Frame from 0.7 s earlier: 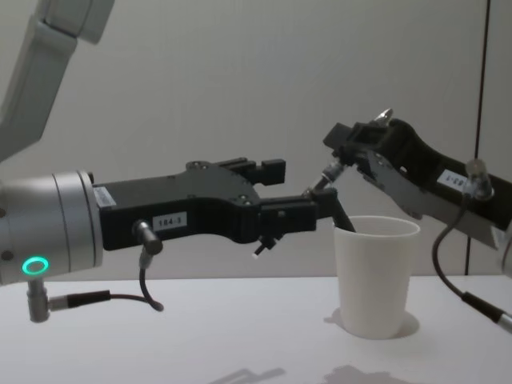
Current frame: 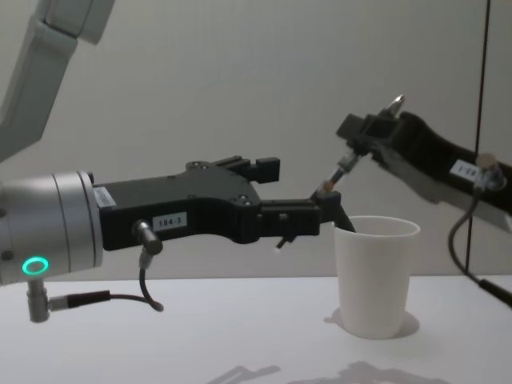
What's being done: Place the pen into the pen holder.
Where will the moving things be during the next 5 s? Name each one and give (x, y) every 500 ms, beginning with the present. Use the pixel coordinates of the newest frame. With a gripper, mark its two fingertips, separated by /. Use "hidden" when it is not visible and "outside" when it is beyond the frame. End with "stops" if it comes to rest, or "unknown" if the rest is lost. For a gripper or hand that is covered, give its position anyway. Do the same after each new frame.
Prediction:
black and silver ballpoint pen: (340, 172) (378, 147) (415, 122) (413, 136) (408, 154) (400, 192) (407, 235) (399, 248) (386, 260) stops
left gripper: (337, 206)/(276, 170) (337, 206)/(276, 170) (337, 206)/(276, 170) (337, 206)/(276, 170) (337, 206)/(276, 170) (337, 206)/(276, 170) (337, 206)/(276, 170) (337, 206)/(276, 170) (336, 205)/(275, 170) (331, 204)/(268, 170) (313, 202)/(246, 171)
right gripper: (344, 128)/(364, 130) (374, 106)/(394, 108) (405, 84)/(423, 85) (400, 102)/(418, 101) (395, 122)/(411, 120) (382, 150)/(402, 147) (365, 165)/(405, 160) (359, 154)/(418, 149) (367, 127)/(433, 125) (386, 131)/(454, 129) (417, 178)/(488, 171)

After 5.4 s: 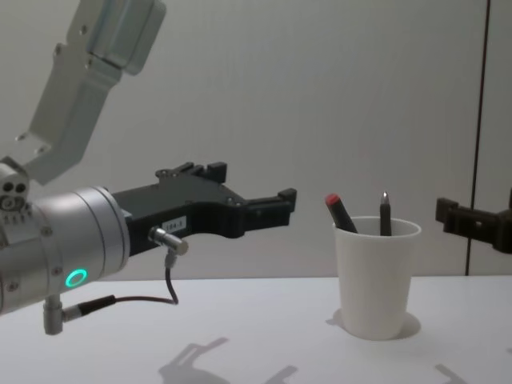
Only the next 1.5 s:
left gripper: (293, 200)/(223, 172) (265, 198)/(192, 172) (258, 197)/(184, 171) (256, 196)/(182, 171)

